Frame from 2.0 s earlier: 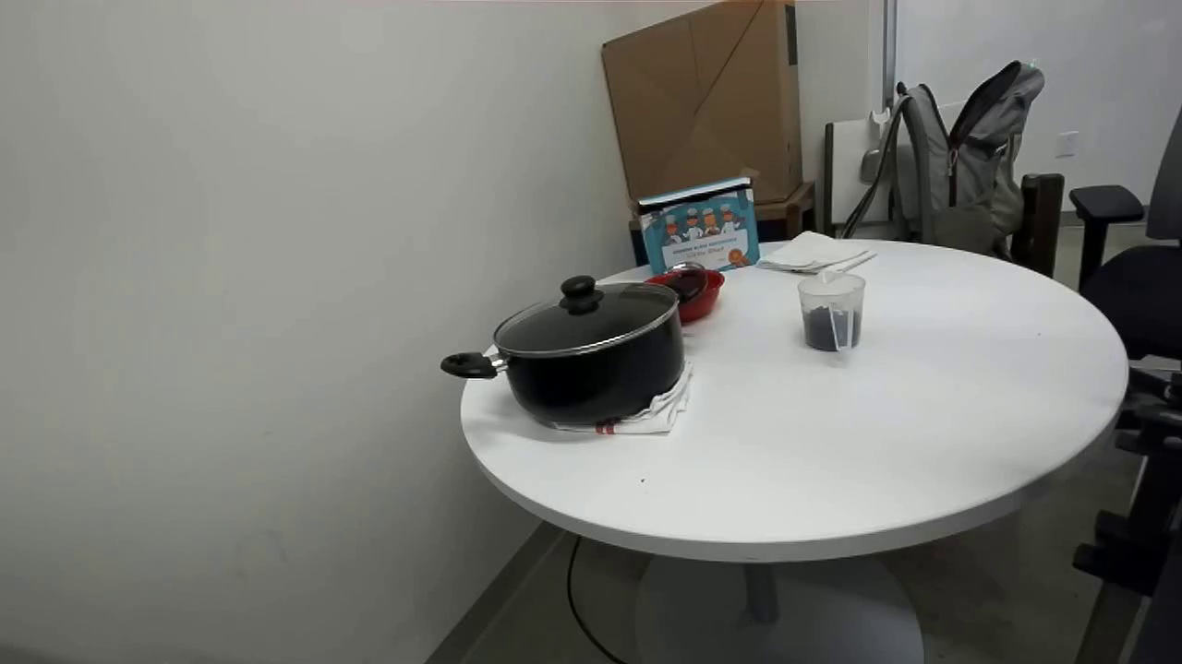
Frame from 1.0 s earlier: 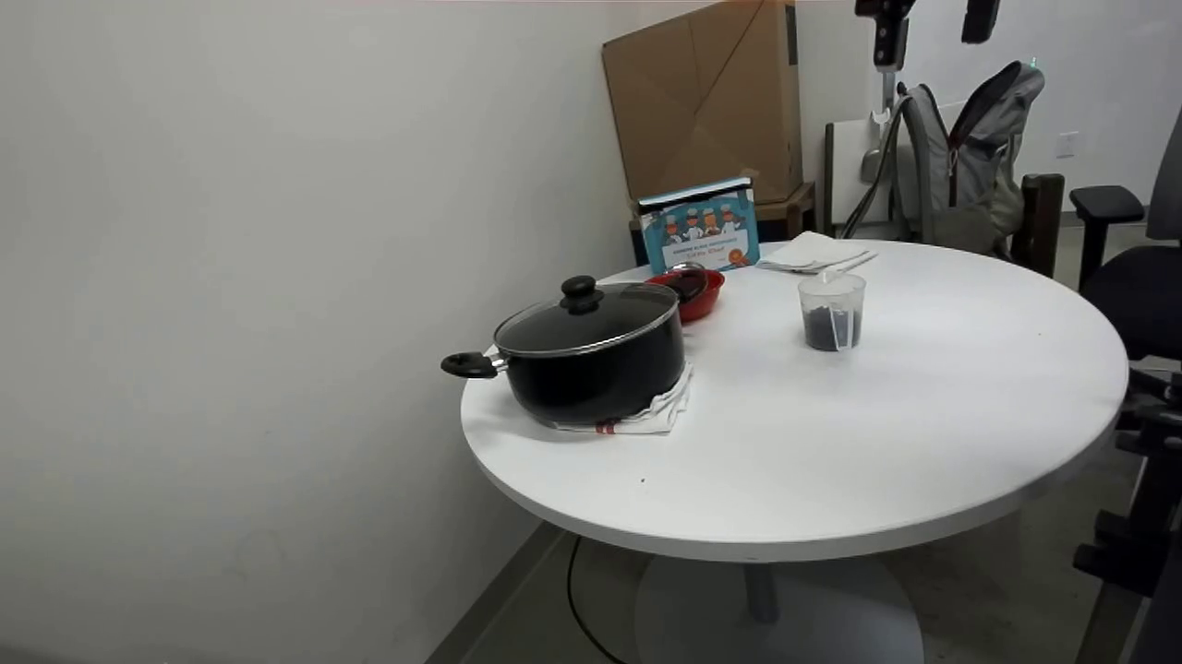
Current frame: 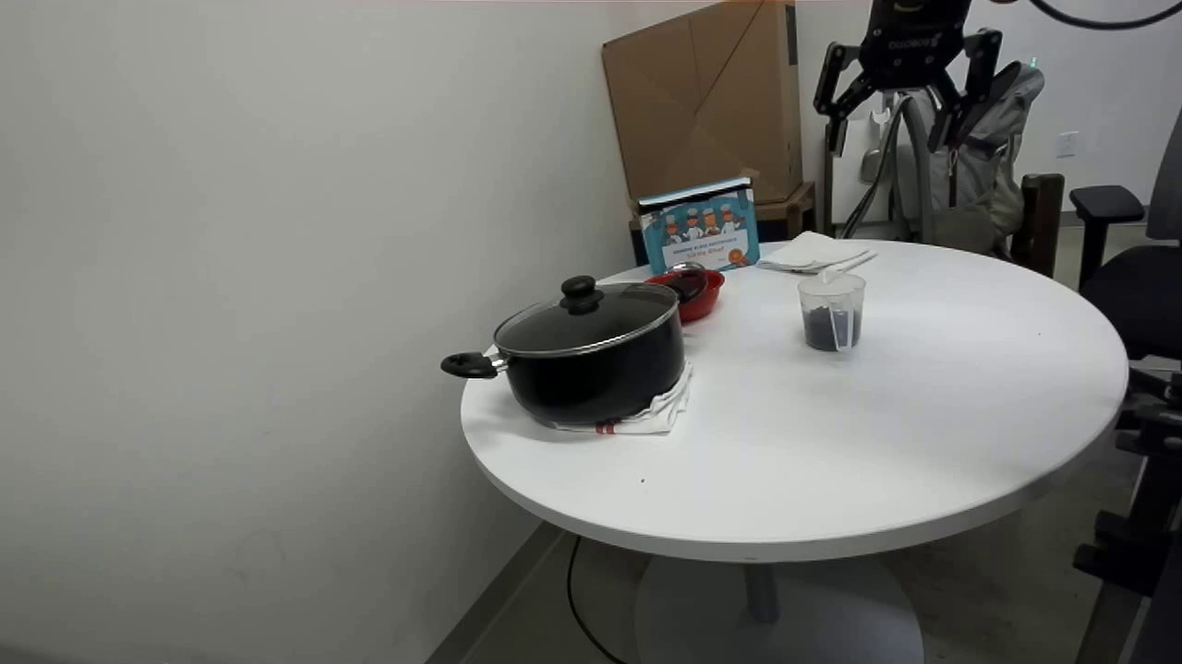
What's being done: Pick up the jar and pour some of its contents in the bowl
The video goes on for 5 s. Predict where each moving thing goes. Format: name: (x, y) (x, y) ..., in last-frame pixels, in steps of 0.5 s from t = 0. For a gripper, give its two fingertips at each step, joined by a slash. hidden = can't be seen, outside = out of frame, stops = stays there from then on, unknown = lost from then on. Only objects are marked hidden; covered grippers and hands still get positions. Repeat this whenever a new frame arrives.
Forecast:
clear plastic measuring cup: (831, 312) (831, 312) (831, 312) (831, 312) (830, 312) (822, 308) (793, 287) (742, 248) (692, 209) (666, 200) (647, 206)
gripper: (926, 149)/(837, 154) (884, 208)/(803, 208) (878, 265)/(800, 267) (884, 305)/(806, 308) (861, 327)/(816, 329) (840, 328)/(819, 328) (837, 307)/(816, 309) (805, 248)/(787, 252) (715, 200)/(698, 204) (684, 196)/(667, 199) (660, 205)/(644, 206)

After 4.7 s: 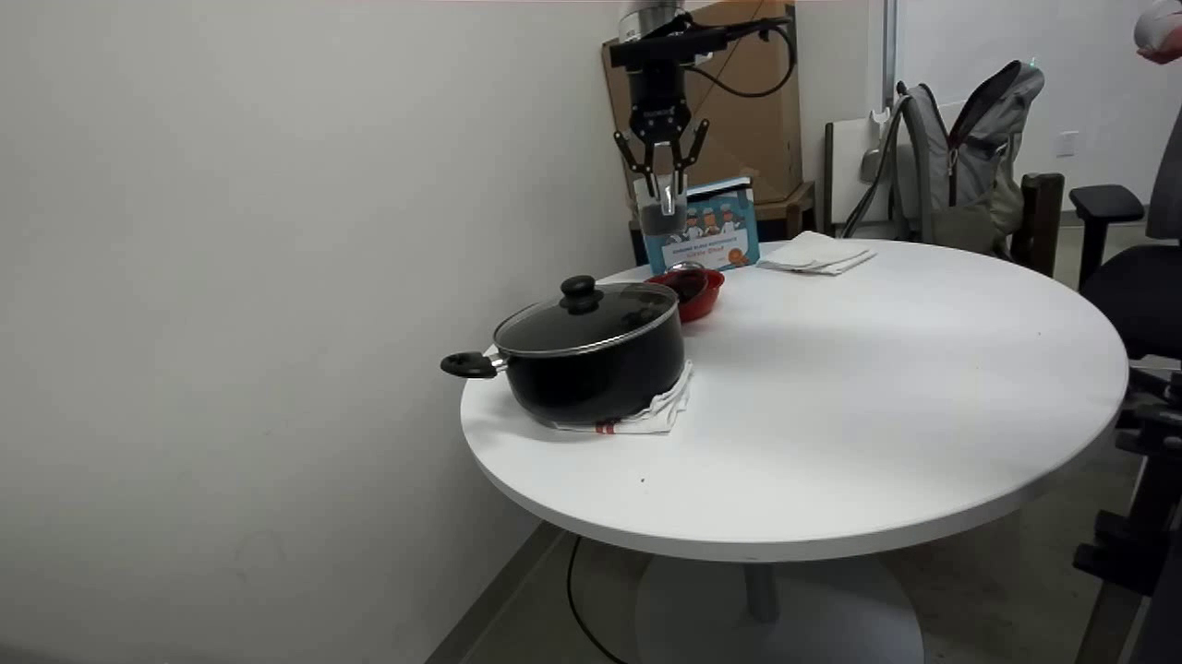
clear plastic measuring cup: (661, 205) (635, 207) (614, 211) (615, 229) (616, 242) (617, 240) (611, 239) (608, 232) stops
gripper: (677, 200)/(661, 203) (637, 204)/(621, 202) (621, 199)/(606, 195) (617, 221)/(603, 216) (609, 230)/(598, 226) (614, 220)/(604, 215) (607, 217)/(599, 211) (605, 201)/(599, 196) (606, 192)/(601, 187) (602, 196)/(597, 191) (603, 202)/(598, 197)

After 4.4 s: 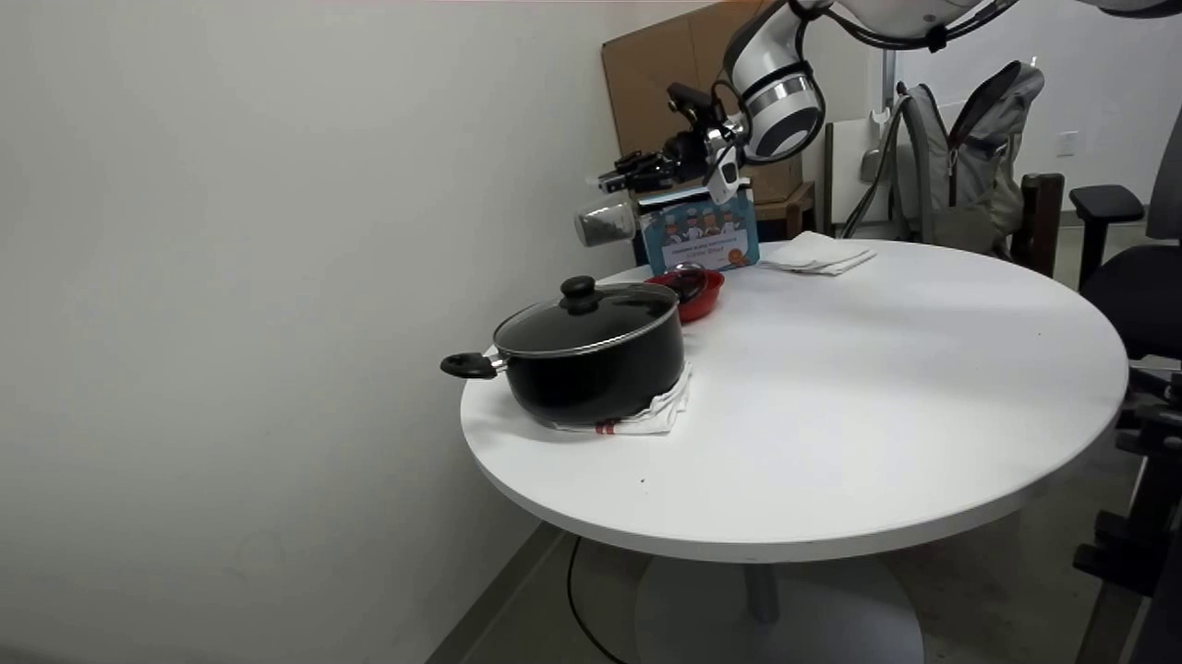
clear plastic measuring cup: (604, 220) (608, 228) (612, 236) (617, 240) (624, 236) (636, 218) (643, 203) (624, 206) stops
gripper: (603, 195)/(598, 190) (603, 201)/(598, 196) (608, 208)/(602, 202) (620, 222)/(614, 215) (632, 213)/(626, 206) (660, 188)/(655, 180) (641, 178)/(636, 170) (620, 182)/(615, 174) (637, 180)/(632, 173) stops

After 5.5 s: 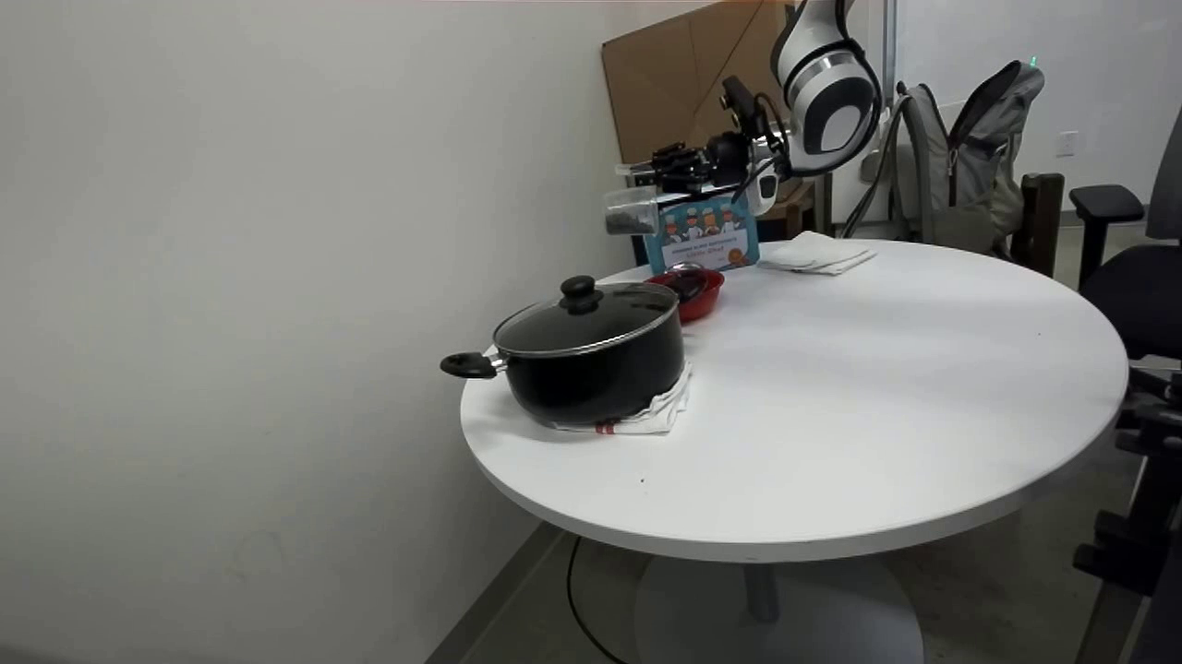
clear plastic measuring cup: (632, 208) (630, 207) (630, 210) (628, 213) (629, 209) (630, 207) (631, 203) (632, 198) (633, 192) (648, 184) (665, 176)
gripper: (629, 186)/(627, 178) (629, 183)/(627, 176) (629, 187)/(628, 180) (628, 189)/(627, 182) (630, 185)/(629, 178) (629, 182)/(629, 175) (638, 175)/(637, 168) (640, 163)/(637, 155) (630, 170)/(625, 162) (631, 184)/(621, 175) (660, 185)/(646, 179)

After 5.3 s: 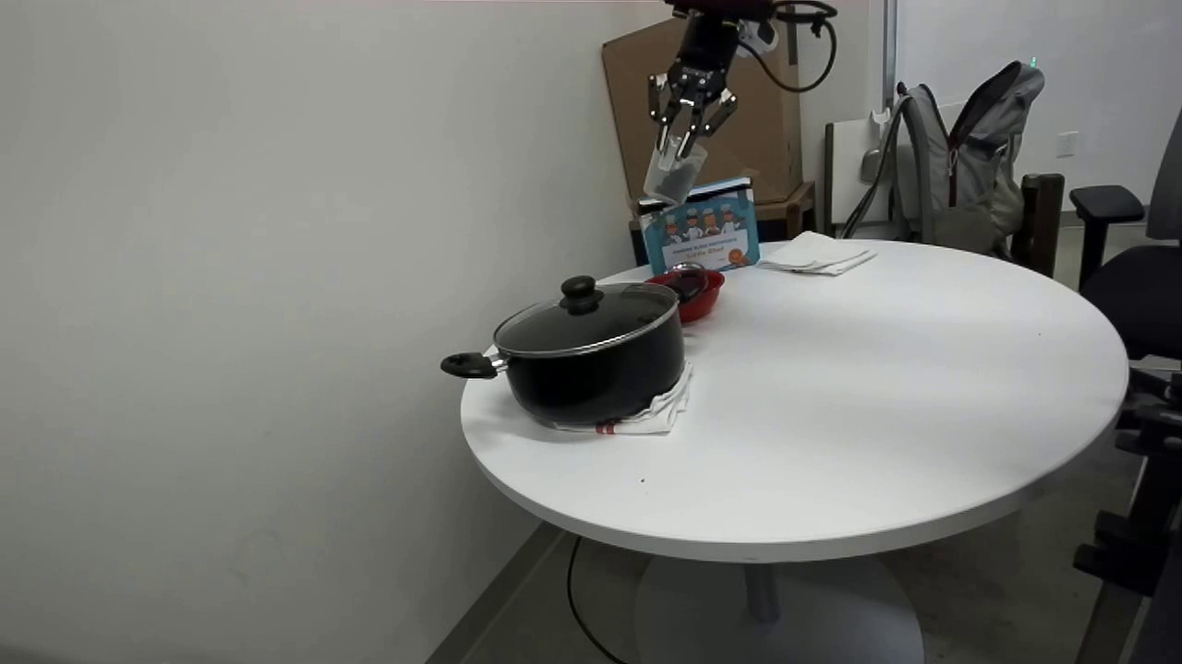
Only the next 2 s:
clear plastic measuring cup: (674, 172) (756, 174) (839, 177) (864, 224) (881, 279)
gripper: (679, 163)/(663, 159) (746, 121)/(729, 121) (858, 170)/(841, 176) (922, 243)/(903, 250) (909, 291)/(891, 297)

